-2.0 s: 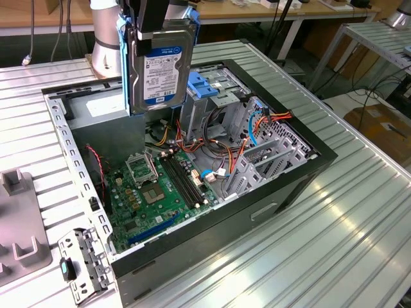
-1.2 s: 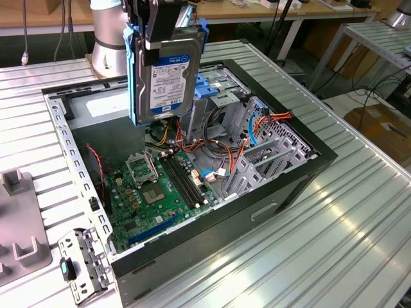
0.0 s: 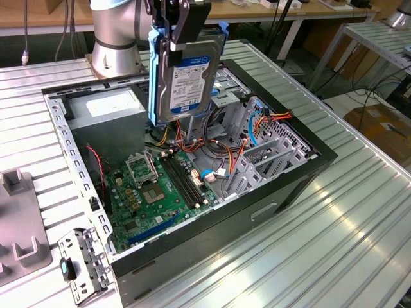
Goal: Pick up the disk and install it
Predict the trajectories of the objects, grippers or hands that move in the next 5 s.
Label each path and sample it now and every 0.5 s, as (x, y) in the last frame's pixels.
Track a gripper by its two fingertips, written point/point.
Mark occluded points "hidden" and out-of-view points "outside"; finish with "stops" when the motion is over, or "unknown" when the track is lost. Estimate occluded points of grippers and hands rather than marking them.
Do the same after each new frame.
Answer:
hard disk in blue caddy: (186, 76) (191, 76) (196, 83) (203, 90) (212, 98) (226, 98) (238, 101) (245, 107) (255, 108) (264, 106) (268, 106)
gripper: (166, 55)/(175, 65) (170, 56)/(179, 66) (175, 61)/(184, 72) (184, 71)/(194, 82) (192, 79)/(202, 90) (213, 78)/(224, 89) (222, 84)/(234, 95) (231, 90)/(242, 101) (240, 90)/(252, 101) (249, 89)/(260, 100) (258, 87)/(270, 98)

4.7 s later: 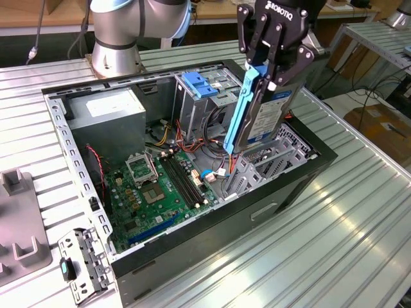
hard disk in blue caddy: (267, 106) (269, 106) (272, 105) (274, 105) (277, 107) (282, 108) (285, 112) (286, 117) (284, 119) (283, 120) (280, 124)
gripper: (253, 88)/(265, 99) (261, 86)/(273, 97) (261, 86)/(273, 97) (261, 86)/(274, 97) (264, 88)/(276, 99) (269, 91)/(281, 102) (275, 89)/(287, 100) (275, 99)/(287, 110) (274, 101)/(286, 112) (273, 104)/(284, 114) (272, 104)/(284, 115)

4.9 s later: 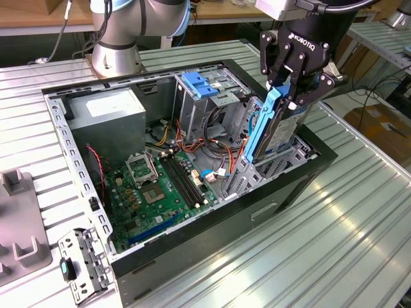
hard disk in blue caddy: (281, 122) (276, 132) (271, 143) (266, 154) (260, 164) stops
gripper: (272, 104)/(284, 115) (272, 105)/(284, 115) (272, 105)/(284, 116) (268, 109)/(282, 123) (266, 115)/(280, 127) (270, 127)/(271, 128) (268, 133)/(268, 133) (265, 137)/(266, 137) stops

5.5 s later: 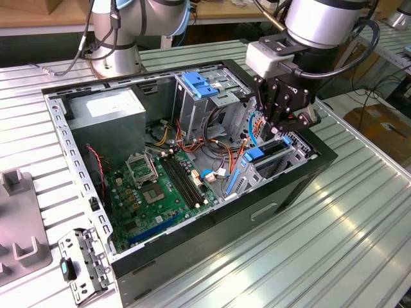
gripper: (269, 136)/(269, 136) (277, 132)/(277, 133) (283, 129)/(283, 129) (284, 126)/(284, 127) (287, 125)/(287, 125) (292, 121)/(293, 121) (293, 118)/(294, 118) (293, 117)/(294, 117) (294, 115)/(294, 115) stops

